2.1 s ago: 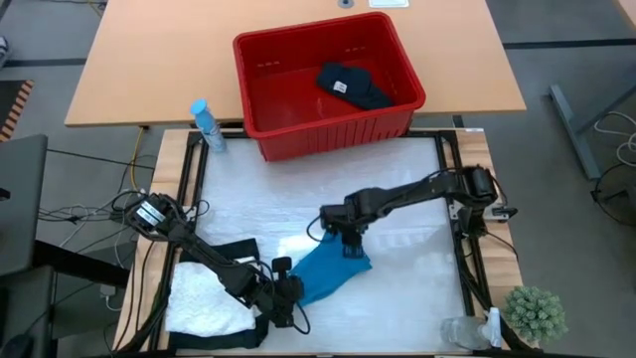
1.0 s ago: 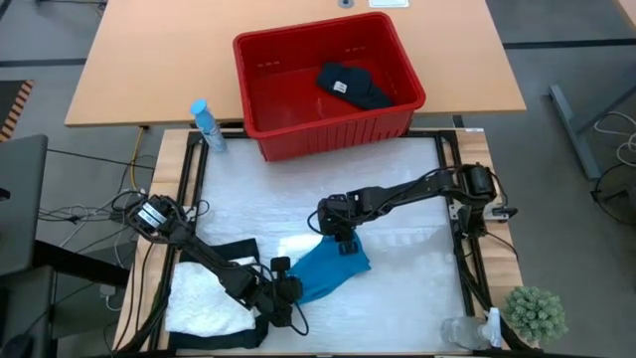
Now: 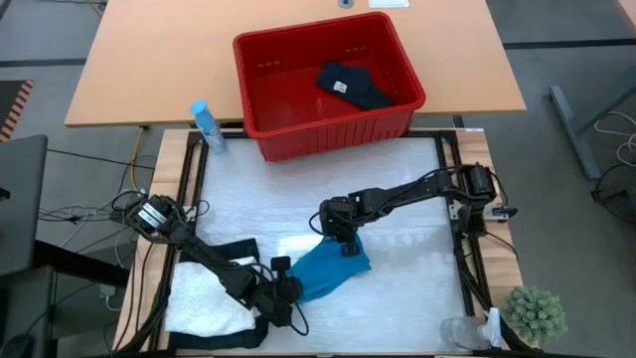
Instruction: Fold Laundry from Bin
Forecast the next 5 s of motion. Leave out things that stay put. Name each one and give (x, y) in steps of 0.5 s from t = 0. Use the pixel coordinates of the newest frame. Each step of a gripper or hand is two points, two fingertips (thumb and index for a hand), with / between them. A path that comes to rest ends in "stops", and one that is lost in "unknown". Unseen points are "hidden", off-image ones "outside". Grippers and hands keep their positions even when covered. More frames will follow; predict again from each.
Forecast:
robot's right gripper: (335, 239)/(334, 231) (333, 239)/(331, 231) (334, 233)/(334, 233) (332, 224)/(332, 221) (355, 222)/(356, 214) (353, 224)/(356, 216) (349, 226)/(350, 218) (353, 228)/(354, 220) (353, 227)/(353, 226) (346, 212)/(346, 212) (349, 214)/(349, 208)

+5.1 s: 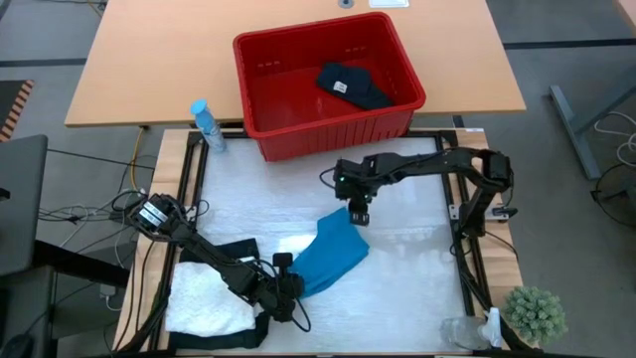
robot's left gripper: (302, 284)/(302, 284) (306, 277)/(306, 277) (317, 277)/(317, 279) (314, 258)/(315, 263) (306, 252)/(307, 256) (320, 244)/(320, 246) (320, 241)/(320, 241) stops
robot's right gripper: (350, 213)/(350, 205) (351, 251)/(347, 240) (344, 288)/(340, 275) (340, 282)/(338, 269) (336, 289)/(335, 276) (361, 313)/(359, 300) (343, 300)/(342, 286) (329, 285)/(325, 271) (328, 285)/(323, 267) (323, 285)/(318, 268) (322, 285)/(318, 269)

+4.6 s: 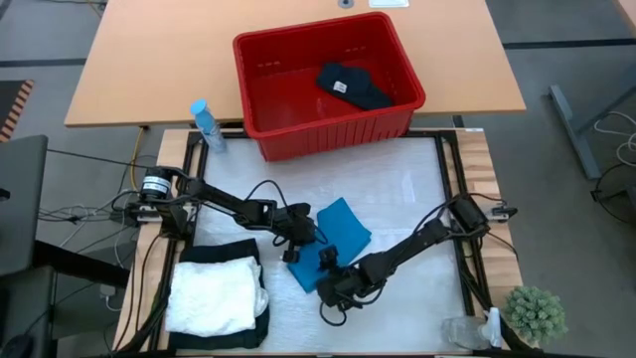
blue garment: (330, 246) (330, 246) (330, 248) (330, 249) (329, 247) (329, 246) (326, 246) (325, 247) (339, 237) (345, 248) (348, 256)
robot's left gripper: (316, 240)/(315, 240) (316, 240)/(316, 240) (316, 241)/(316, 241) (316, 243)/(316, 243) (314, 245)/(314, 245) (312, 249)/(312, 249) (309, 256)/(309, 256) (308, 262)/(308, 262) (316, 240)/(316, 240) (332, 231)/(332, 231) (345, 248)/(345, 248)
robot's right gripper: (324, 285)/(318, 268) (322, 284)/(319, 270) (325, 280)/(324, 274) (321, 280)/(321, 279) (321, 281)/(321, 280) (328, 271)/(329, 270) (332, 261)/(332, 261) (336, 257)/(336, 256) (335, 254)/(336, 254) (338, 269)/(338, 269) (339, 279)/(339, 278)

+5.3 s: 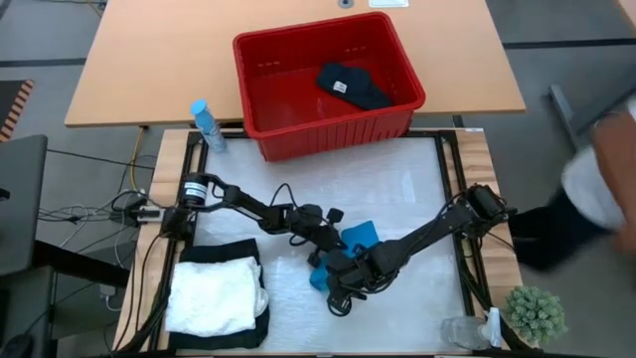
robot's left gripper: (349, 248)/(349, 248) (333, 255)/(333, 255) (325, 261)/(325, 261) stops
robot's right gripper: (337, 281)/(337, 281) (342, 282)/(343, 281) (348, 267)/(348, 266) (361, 252)/(362, 252) (362, 259)/(363, 259) (369, 259)/(375, 255) (364, 252)/(370, 244) (333, 294)/(334, 293) (341, 299)/(341, 299) (347, 278)/(347, 278) (348, 260)/(348, 260)

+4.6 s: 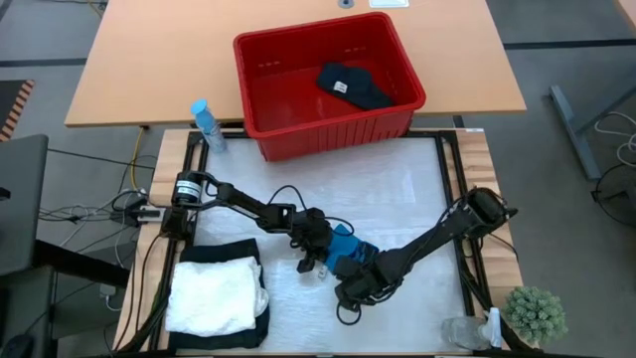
human hand: outside outside outside (590, 304)/(588, 317) (553, 221)/(554, 235) outside outside outside outside outside outside
robot's left gripper: (325, 264)/(325, 264) (326, 264)/(326, 264) (327, 264)/(327, 264) (330, 259)/(330, 259) (331, 255)/(331, 255) (334, 240)/(334, 240) (334, 232)/(332, 237) (336, 222)/(336, 237) (343, 224)/(345, 238) (348, 233)/(350, 247) (340, 231)/(344, 244)
robot's right gripper: (347, 274)/(347, 274) (346, 255)/(346, 255) (347, 230)/(347, 230) (356, 251)/(356, 251) (357, 269)/(357, 268) (359, 269)/(359, 269) (359, 271)/(359, 271) (358, 272)/(358, 272) (356, 274)/(356, 273) stops

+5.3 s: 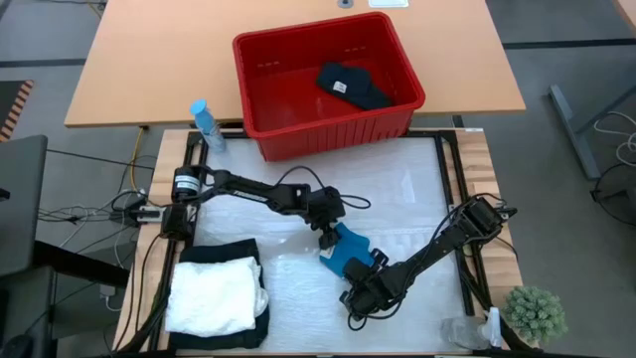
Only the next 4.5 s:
blue garment: (346, 251) (345, 252) (347, 253) (349, 259) (338, 260) (335, 243) (299, 239) (256, 242) (228, 262) (217, 275)
robot's left gripper: (338, 220)/(341, 235) (336, 226)/(339, 241) (334, 231)/(338, 244) (336, 254)/(336, 256) (334, 242)/(334, 243) (332, 231)/(332, 231) (298, 229)/(299, 229) (243, 229)/(243, 230) (215, 261)/(216, 262) (202, 288)/(203, 289)
robot's right gripper: (352, 275)/(353, 274) (352, 276)/(352, 275) (352, 277)/(352, 277) (351, 279)/(351, 278) (357, 276)/(357, 275) (370, 272)/(370, 272) (372, 276)/(372, 276) (372, 277)/(372, 277) (368, 281)/(368, 281) (361, 281)/(361, 281)

